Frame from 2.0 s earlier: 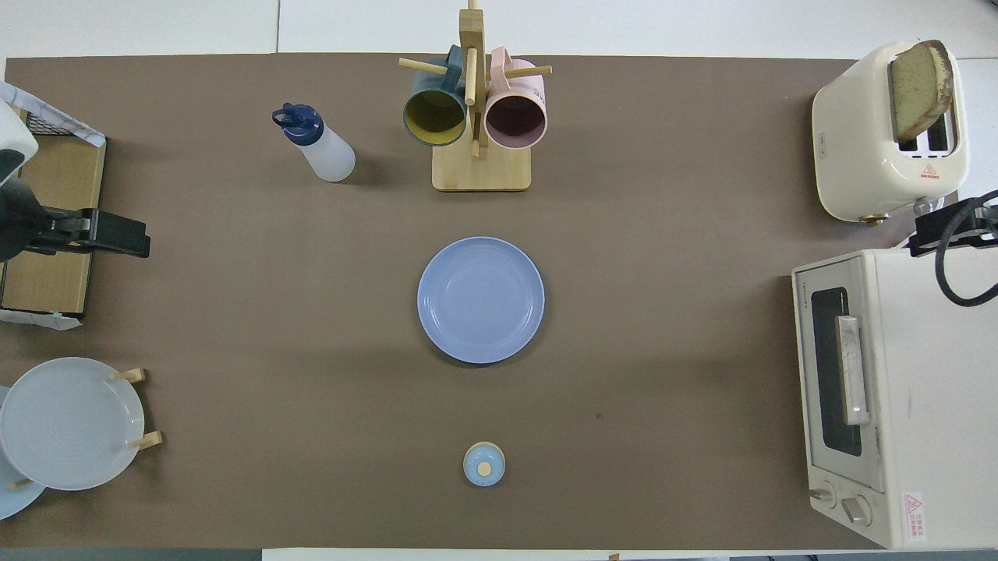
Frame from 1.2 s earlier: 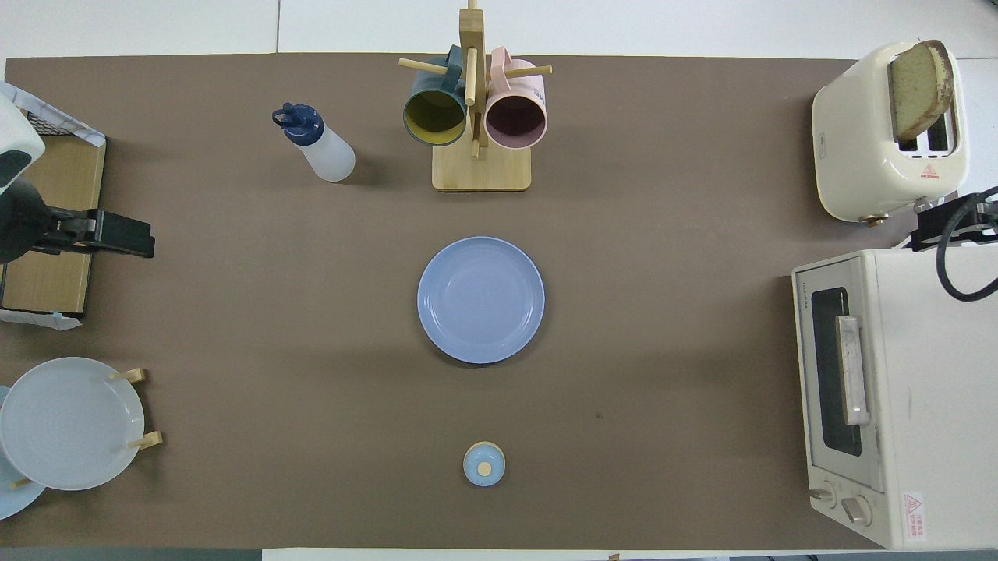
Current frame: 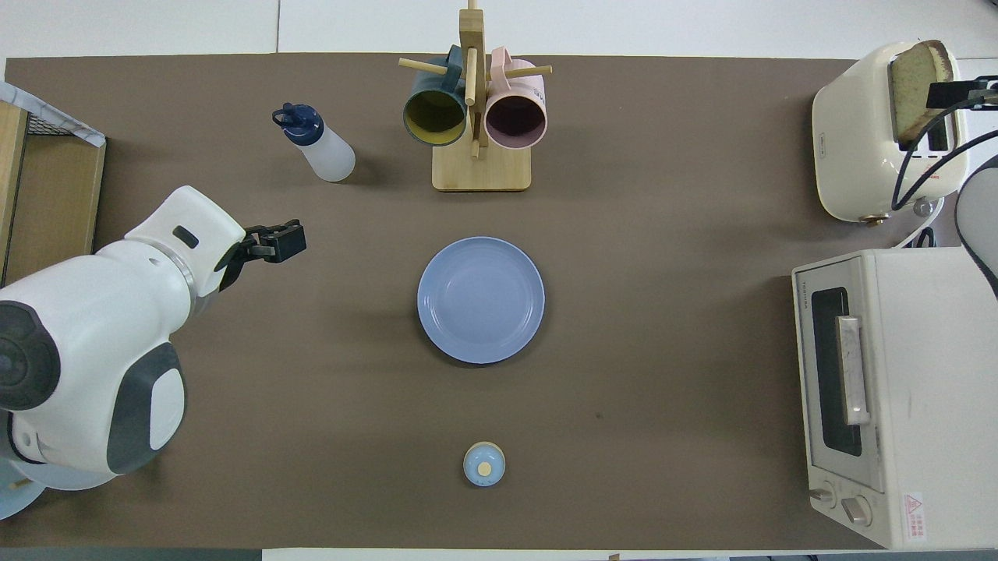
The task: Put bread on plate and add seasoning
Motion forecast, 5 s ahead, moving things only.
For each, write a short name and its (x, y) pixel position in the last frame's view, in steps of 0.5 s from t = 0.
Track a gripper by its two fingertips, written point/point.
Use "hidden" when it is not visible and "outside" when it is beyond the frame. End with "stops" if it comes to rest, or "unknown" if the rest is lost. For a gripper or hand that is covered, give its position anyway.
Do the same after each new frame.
slice of bread: (918, 94) (919, 93) (920, 93) (921, 92) (924, 87) (880, 90) (754, 132) (622, 195) (506, 250) (490, 258) (478, 284)
robot's left gripper: (291, 223)/(224, 226) (322, 228)/(262, 229) (341, 223)/(285, 223) (348, 210)/(293, 211) (344, 189)/(289, 191) (346, 174)/(292, 177) (348, 161)/(294, 167) (344, 148)/(290, 157) (346, 138)/(292, 148) (337, 124)/(282, 135) (339, 127)/(284, 137)
robot's right gripper: outside/(938, 90) (987, 76)/(905, 83) (973, 81)/(909, 87) (943, 84)/(933, 85) (975, 68)/(968, 70) (926, 64)/(919, 66) (753, 119)/(746, 120) (629, 173)/(623, 171) (526, 235)/(521, 234) (512, 246)/(508, 245) (498, 274)/(494, 273)

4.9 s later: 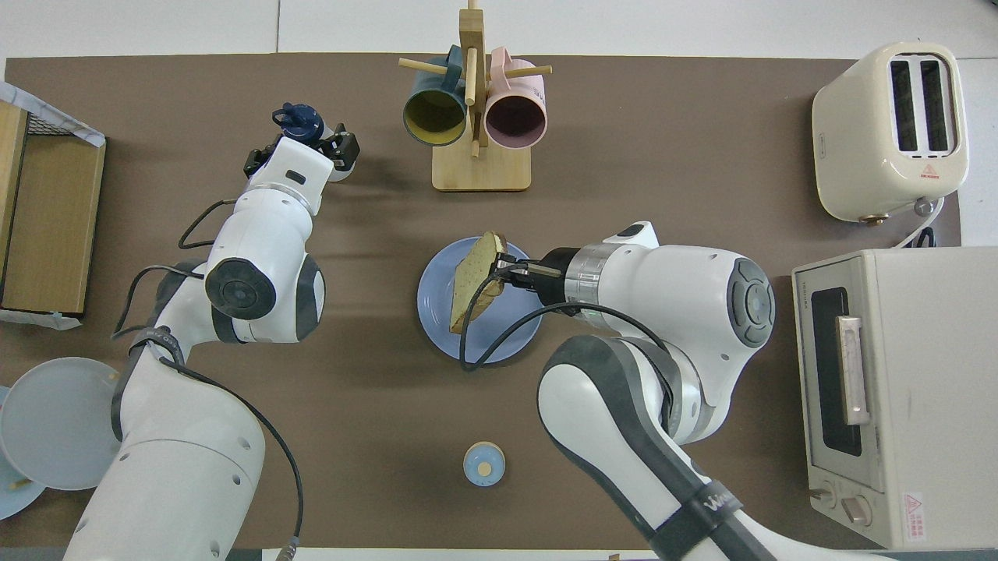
slice of bread: (477, 282) (484, 296) (489, 301) (494, 304) (504, 305) stops
squeeze bottle with blue cap: (318, 145) (318, 145) (318, 145) (318, 145) (318, 145) (315, 142) (312, 139) (294, 122) (286, 112) (281, 133) (304, 218)
robot's left gripper: (339, 126)/(284, 136) (340, 129)/(286, 139) (338, 125)/(287, 134) (338, 125)/(288, 134) (337, 125)/(289, 134) (331, 126)/(296, 132) (325, 124)/(299, 129) (306, 105)/(280, 112) (302, 96)/(274, 103) (298, 123)/(266, 127) (336, 212)/(303, 206)
robot's right gripper: (497, 273)/(493, 271) (506, 293)/(502, 292) (515, 299)/(512, 299) (532, 303)/(522, 301) (549, 307)/(516, 301) (565, 297)/(519, 287) (565, 261)/(516, 252) (542, 249)/(490, 236) (545, 252)/(487, 229) (530, 310)/(462, 286) (553, 325)/(478, 308)

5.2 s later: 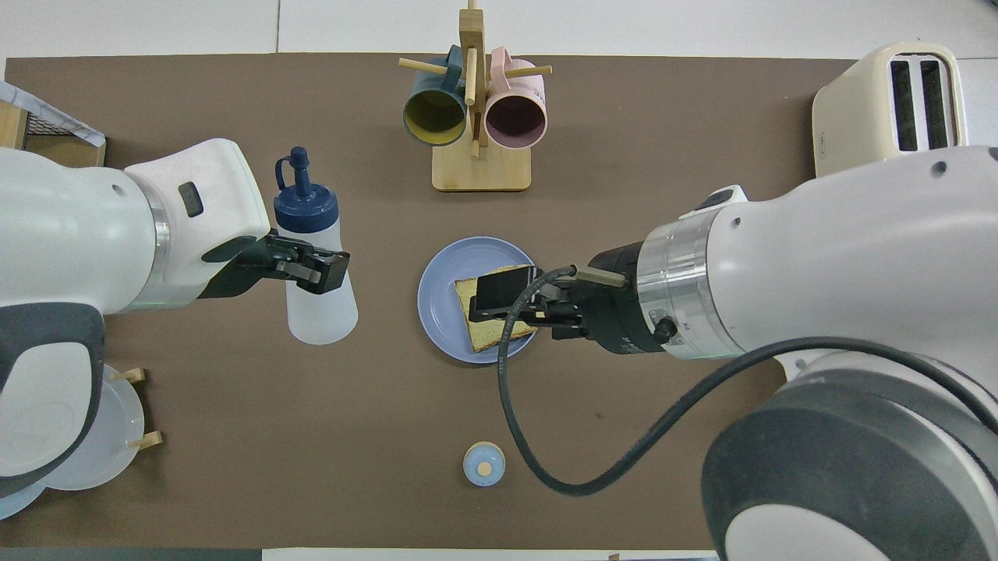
squeeze bottle with blue cap: (315, 257) (338, 316) (366, 369) (373, 388) stops
robot's left gripper: (341, 256)/(308, 243) (357, 345)/(333, 316) (365, 407)/(350, 370) (363, 424)/(354, 387) (363, 423)/(356, 385) (363, 423)/(356, 385) (363, 421)/(356, 383) stops
robot's right gripper: (552, 327)/(476, 311) (557, 322)/(484, 305) (544, 324)/(482, 310) (518, 332)/(461, 316) (452, 347)/(397, 338) (449, 348)/(397, 340) (443, 347)/(401, 341) (422, 345)/(420, 344) (443, 323)/(442, 323) (453, 330)/(423, 324) (437, 348)/(407, 342)

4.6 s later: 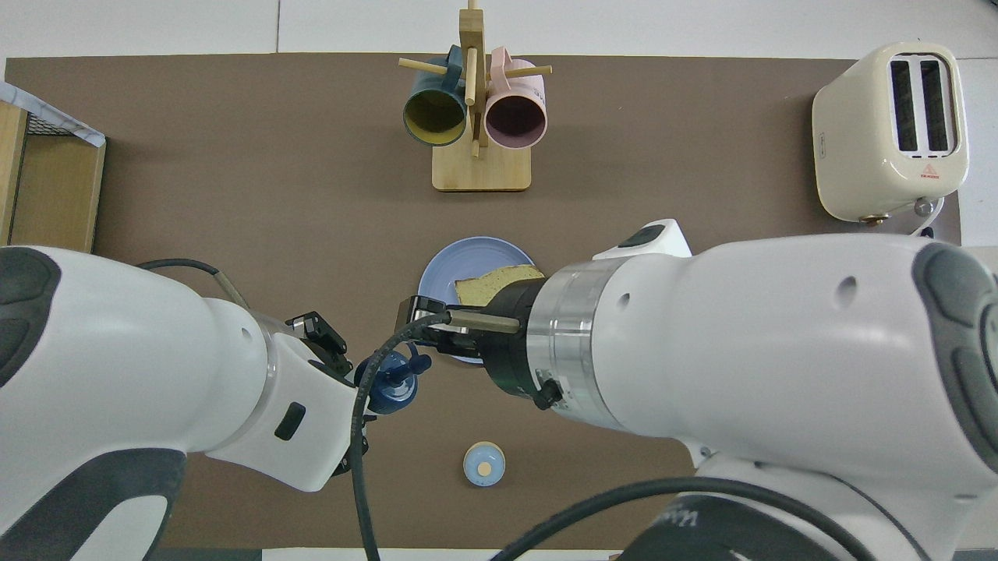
squeeze bottle with blue cap: (376, 386) (377, 386) (380, 383) (384, 377) (385, 377) (388, 378) (398, 380) (404, 370) hidden hidden (441, 335)
robot's left gripper: (365, 415)/(358, 382) (366, 414)/(358, 381) (369, 412)/(361, 379) (373, 406)/(364, 373) (375, 409)/(366, 375) (376, 410)/(366, 378) (391, 417)/(379, 388) (391, 403)/(379, 376) (395, 369)/(383, 345) (420, 345)/(410, 322) (413, 347)/(406, 324)
robot's right gripper: (456, 336)/(412, 327) (428, 348)/(414, 345) (431, 341)/(422, 339) (448, 314)/(444, 313) (463, 300)/(456, 297) (525, 289)/(459, 271) (739, 243)/(660, 240) (934, 251)/(844, 247) (977, 262)/(887, 255) outside/(918, 269) outside/(918, 256)

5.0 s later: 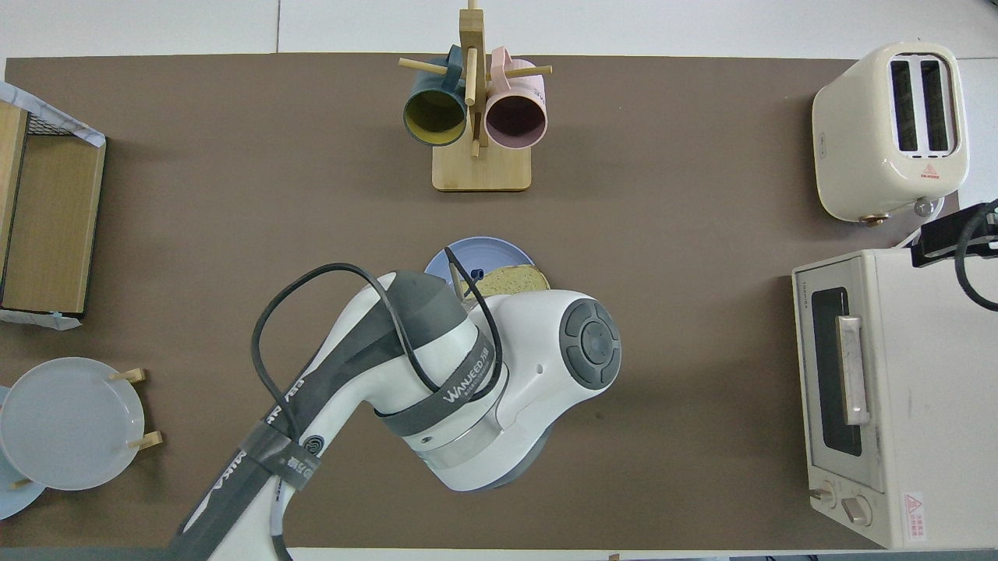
squeeze bottle with blue cap: (441, 335) (428, 336) (415, 331) (392, 302) (400, 307) (419, 325) (391, 299) (375, 283) (427, 322) (395, 299) hidden
robot's left gripper: (413, 347)/(406, 325) (408, 352)/(404, 330) (399, 338)/(396, 316) (364, 296)/(361, 274) (380, 307)/(378, 285) (412, 337)/(411, 315) (365, 296)/(362, 274) (351, 279)/(347, 257) (414, 330)/(413, 308) (383, 311)/(379, 289) (328, 265)/(320, 244)

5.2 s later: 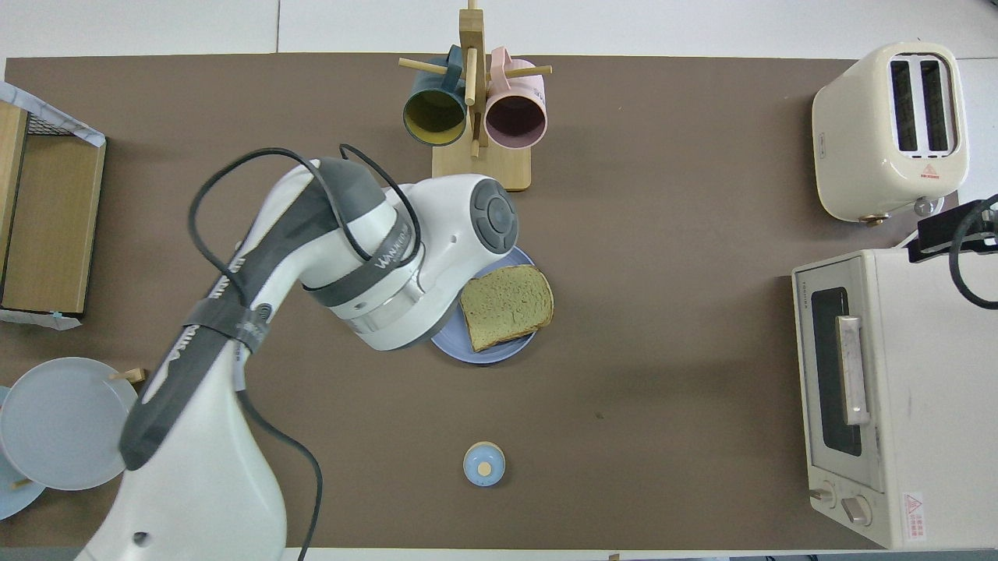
squeeze bottle with blue cap: hidden hidden (215, 182) (219, 165) (219, 154) (248, 153) (285, 157) (290, 167) (289, 175) (294, 181) (299, 184)
robot's left gripper: (309, 245)/(297, 224) (243, 221)/(220, 203) (236, 189)/(206, 178) (253, 153)/(225, 151) (228, 144)/(200, 145) (262, 142)/(237, 144) (297, 146)/(276, 148) (301, 154)/(280, 154) (298, 164)/(277, 164) (305, 171)/(285, 171) (308, 172)/(287, 172)

